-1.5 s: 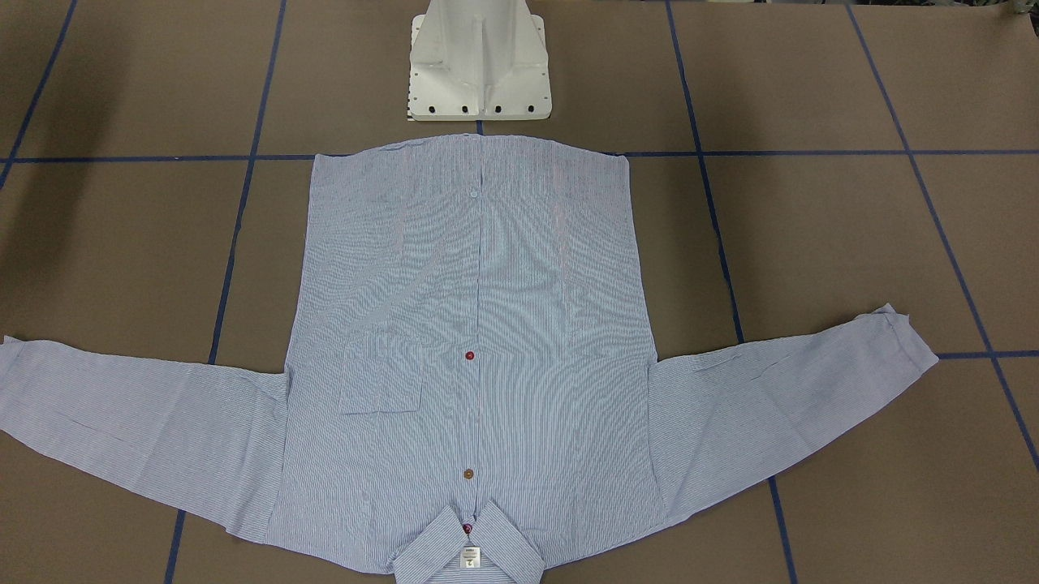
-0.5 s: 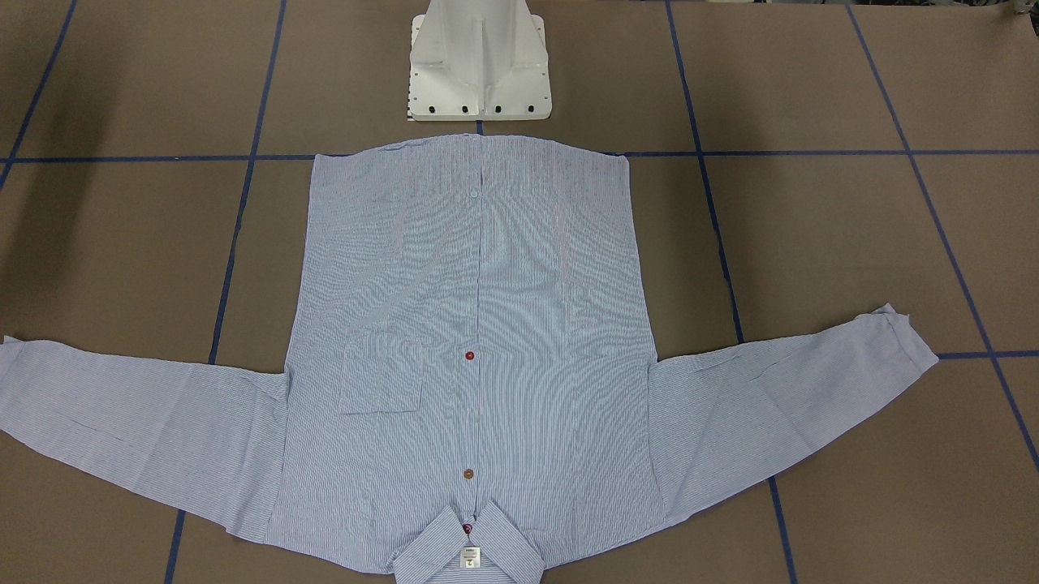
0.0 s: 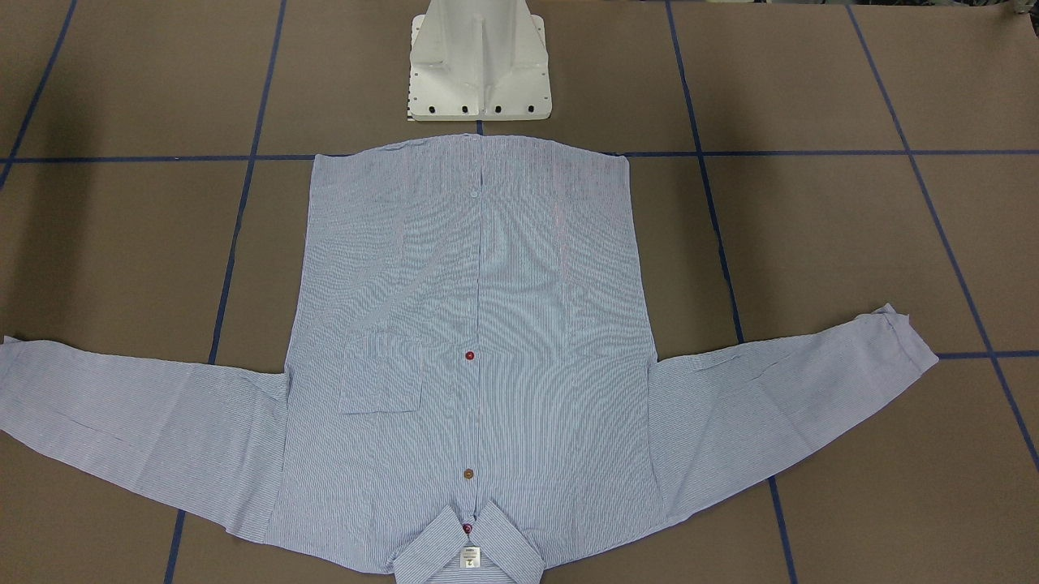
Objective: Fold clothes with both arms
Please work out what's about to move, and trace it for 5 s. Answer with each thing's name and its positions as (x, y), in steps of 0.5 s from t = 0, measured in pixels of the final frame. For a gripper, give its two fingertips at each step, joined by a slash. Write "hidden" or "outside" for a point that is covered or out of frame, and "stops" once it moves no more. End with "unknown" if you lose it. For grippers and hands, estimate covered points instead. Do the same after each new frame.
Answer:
robot's right gripper: outside outside outside outside (29, 338)/outside (22, 340)/outside (19, 341)/outside (22, 340)/outside (16, 343)/outside (7, 342)/(7, 342) (10, 352)/(10, 352)

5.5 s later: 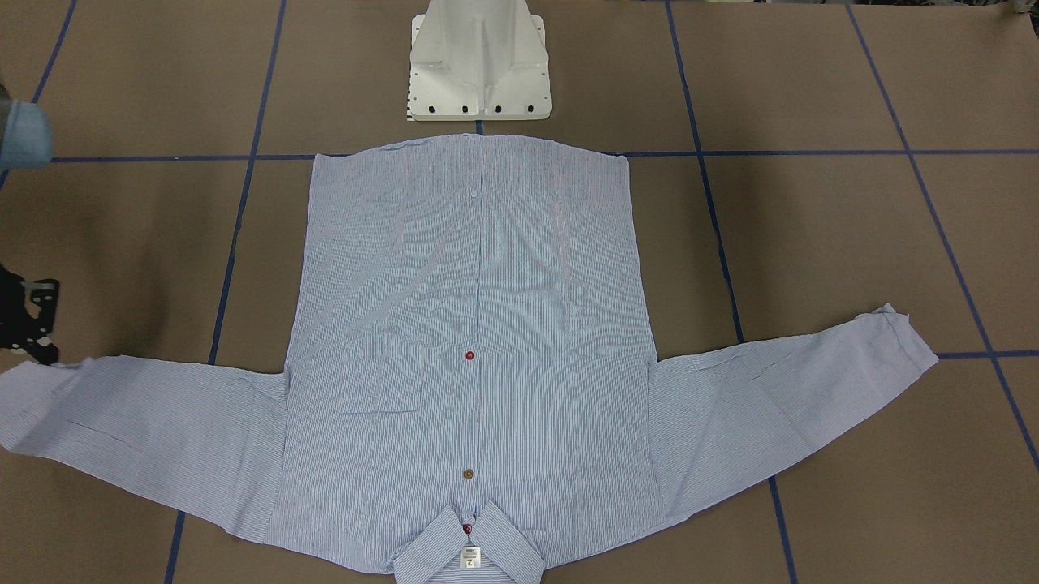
light blue striped shirt: (463, 371) (485, 369) (507, 366) (523, 363) stops
robot's left gripper: outside outside outside outside outside outside outside/(1021, 270) (971, 317)/(907, 301) (947, 323)/(887, 310) (927, 323)/(869, 310) (910, 323)/(858, 309)
robot's right gripper: (145, 367)/(145, 367) (391, 366)/(391, 366) (538, 370)/(538, 370) (576, 353)/(575, 353) (627, 342)/(578, 341) (599, 357)/(528, 353) (437, 337)/(360, 343) (175, 295)/(87, 317) (28, 259)/outside (18, 256)/outside (18, 256)/outside

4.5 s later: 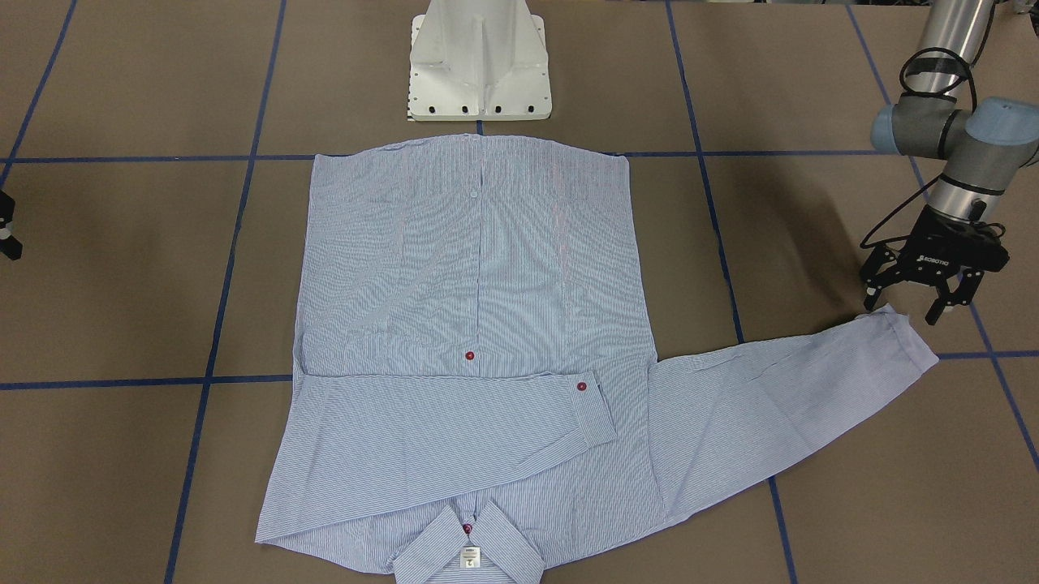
light blue striped shirt: (523, 363) (523, 363) (523, 363) (523, 363) (524, 363) (511, 363) (496, 362) (486, 361) (476, 359) stops
robot's left gripper: (927, 323)/(869, 310) (910, 323)/(858, 309) (894, 328)/(865, 321) (876, 325)/(874, 324) (891, 327)/(888, 326) (825, 360)/(823, 359) (621, 369)/(618, 369) (501, 380)/(499, 380) (452, 363)/(449, 363) (425, 348)/(418, 348) (409, 340)/(356, 331)

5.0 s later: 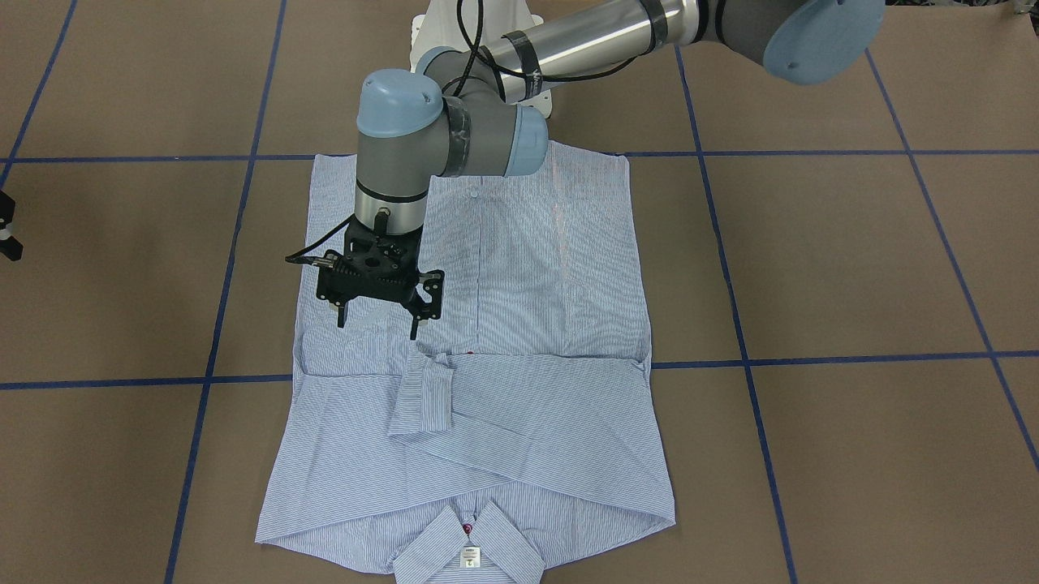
robot's left gripper: (410, 339)/(352, 329) (431, 366)/(366, 354) (459, 409)/(395, 403) (475, 417)/(414, 415) (461, 399)/(401, 396) (447, 385)/(389, 380) (408, 358)/(349, 351) (355, 322)/(294, 311) (367, 313)/(306, 300) (475, 270)/(416, 251) (627, 216)/(568, 196)
robot's right gripper: (18, 256)/outside (18, 258)/outside (18, 258)/outside (17, 258)/outside (17, 258)/outside (16, 257)/outside (16, 256)/outside (16, 256)/outside (46, 247)/outside (216, 242)/(144, 256) (340, 197)/(282, 203)

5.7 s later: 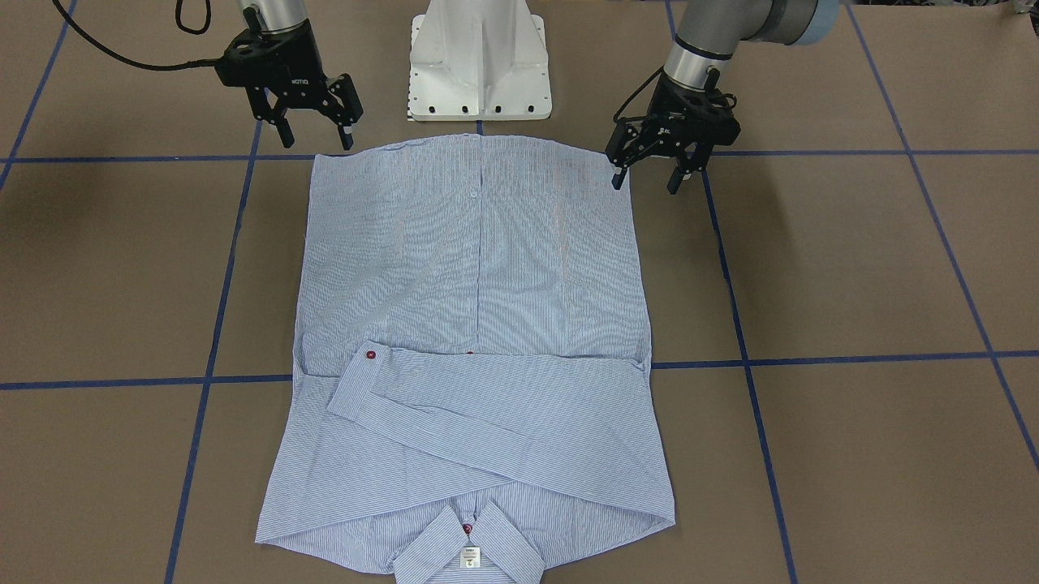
robot's left gripper: (667, 192)/(616, 187) (645, 169)/(602, 167) (635, 169)/(609, 169) (632, 167)/(612, 167) (630, 165)/(611, 164) (630, 165)/(611, 164) (627, 166)/(615, 165) (618, 165)/(618, 165) stops
robot's right gripper: (348, 149)/(293, 147) (348, 147)/(293, 145) (349, 146)/(295, 145) (349, 146)/(295, 145) (349, 146)/(295, 145) (349, 146)/(295, 145) (349, 146)/(295, 145) (345, 146)/(291, 145) (314, 149)/(263, 150) (318, 152)/(286, 152) (331, 159)/(312, 159)

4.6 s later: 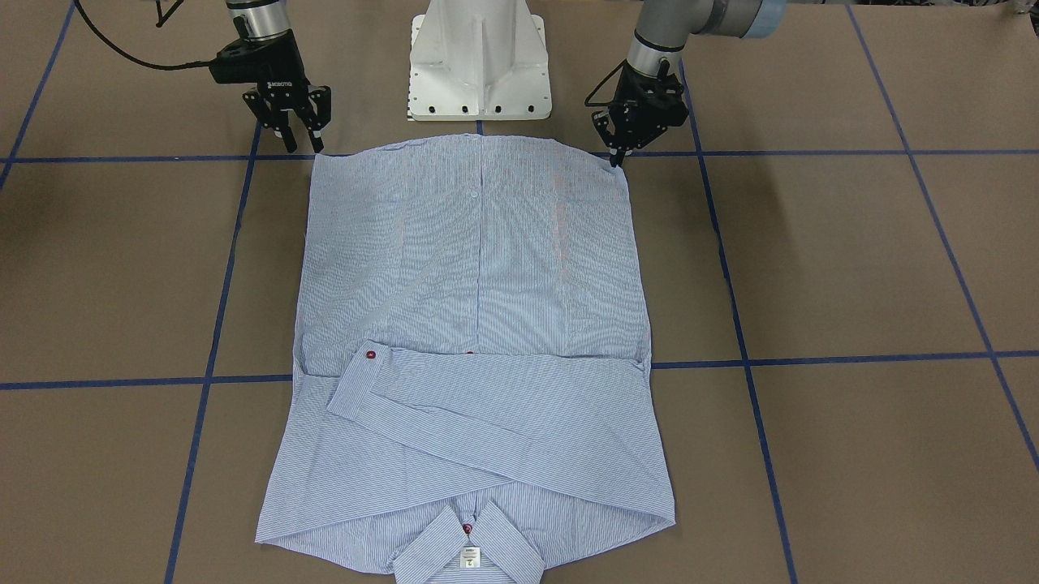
light blue striped shirt: (472, 359) (472, 359) (472, 359) (473, 340) (473, 274) (475, 219) (481, 266) (484, 294) (487, 314) (487, 323) (485, 324)
robot's left gripper: (614, 167)/(614, 167) (614, 168)/(613, 168) (613, 168)/(613, 168) (605, 158)/(604, 157) (598, 56)/(598, 56) outside (620, 129)/(619, 129) (656, 202)/(655, 202) (655, 308)/(655, 309) (664, 357)/(664, 357) (668, 366)/(666, 366)
robot's right gripper: (319, 153)/(294, 153) (334, 161)/(315, 161) (331, 164)/(314, 164) (327, 156)/(326, 156) (305, 94)/(304, 94) (282, 20)/(281, 20) (309, 108)/(308, 108) (298, 191)/(297, 190) (302, 264)/(301, 264) (304, 324)/(303, 324) (284, 343)/(281, 342)

